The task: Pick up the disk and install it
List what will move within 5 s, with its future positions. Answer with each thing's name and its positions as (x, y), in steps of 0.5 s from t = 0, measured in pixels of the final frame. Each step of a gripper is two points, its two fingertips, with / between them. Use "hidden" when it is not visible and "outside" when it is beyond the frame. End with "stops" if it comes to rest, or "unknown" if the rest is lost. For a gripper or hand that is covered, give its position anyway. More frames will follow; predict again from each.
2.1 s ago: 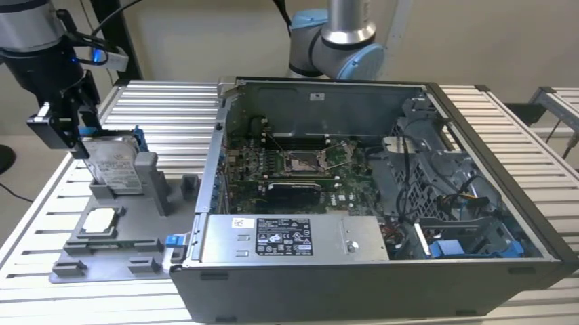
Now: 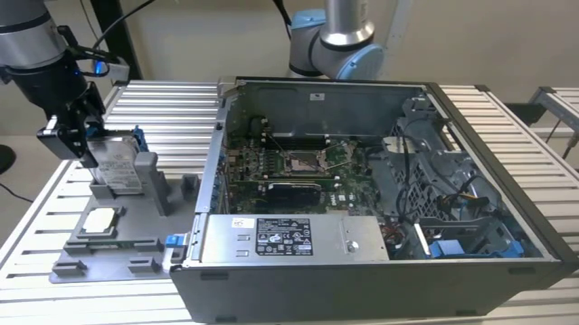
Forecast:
gripper: (102, 133)/(85, 167) (103, 134)/(86, 169) (104, 129)/(89, 165) (101, 128)/(86, 165) (98, 132)/(81, 167) (97, 134)/(79, 169) (97, 134)/(80, 169) (98, 134)/(81, 169) (98, 134)/(81, 169) (98, 134)/(81, 169) (93, 156)/(93, 156)

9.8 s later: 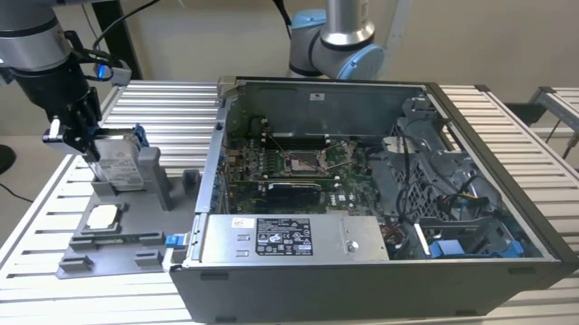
hard disk in blue caddy: (120, 161) (120, 161) (120, 161) (120, 160) (120, 159) (119, 157) (117, 153) (114, 150) (112, 145) (110, 141) (108, 136)
gripper: (94, 153)/(94, 153) (94, 153)/(94, 153) (94, 154)/(94, 154) (94, 153)/(94, 153) (94, 153)/(94, 153) (93, 151)/(93, 151) (91, 147)/(91, 147) (89, 143)/(89, 143) (86, 139)/(86, 139) (84, 134)/(84, 134) (81, 128)/(81, 128)

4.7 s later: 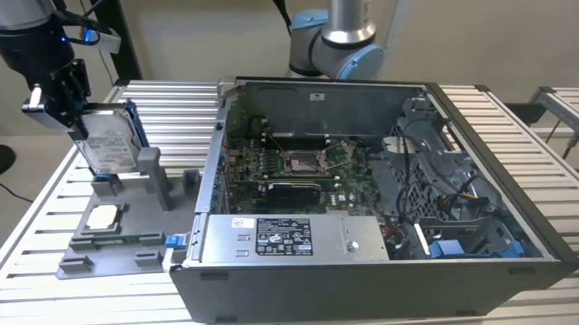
hard disk in blue caddy: (109, 139) (107, 135) (106, 131) (105, 128) (104, 125) (103, 123) (102, 121) (102, 119) (101, 118) stops
gripper: (82, 131)/(82, 131) (80, 126)/(80, 126) (77, 122)/(77, 122) (76, 119)/(76, 119) (74, 116)/(74, 116) (73, 114)/(73, 114) (72, 112)/(72, 112) (71, 110)/(71, 110) (71, 109)/(71, 109) (69, 106)/(69, 106) (68, 104)/(68, 104)

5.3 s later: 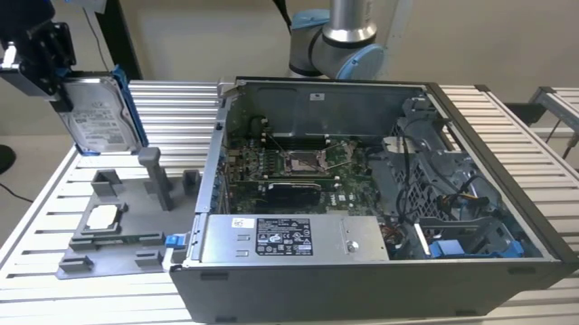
hard disk in blue caddy: (100, 113) (98, 110) (97, 107) (95, 103) (93, 99) (93, 97) (92, 95) (91, 93) (90, 90) (89, 88) (88, 85)
gripper: (68, 103)/(68, 103) (66, 101)/(66, 101) (64, 97)/(64, 97) (62, 93)/(62, 93) (60, 89)/(60, 89) (59, 87)/(59, 87) (58, 85)/(58, 85) (57, 82)/(57, 82) (55, 79)/(55, 79) (55, 78)/(55, 78) (53, 75)/(53, 75)

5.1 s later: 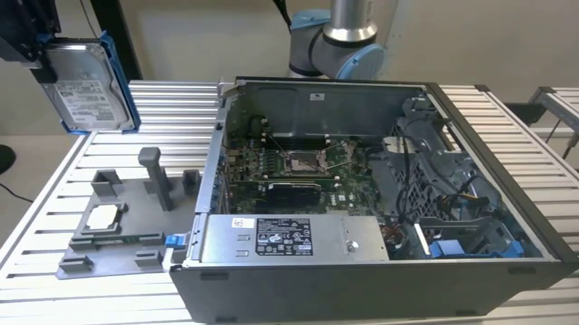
hard disk in blue caddy: (88, 85) (87, 82) (87, 81) (87, 81) (86, 79) (84, 77) (84, 76) (84, 75) (83, 75) (82, 72) (81, 68)
gripper: (52, 74)/(52, 74) (51, 71)/(51, 71) (51, 71)/(51, 71) (51, 71)/(51, 71) (50, 69)/(50, 69) (48, 66)/(48, 66) (47, 63)/(47, 63) (47, 63)/(47, 63) (47, 63)/(47, 63) (46, 62)/(46, 62) (43, 56)/(43, 56)

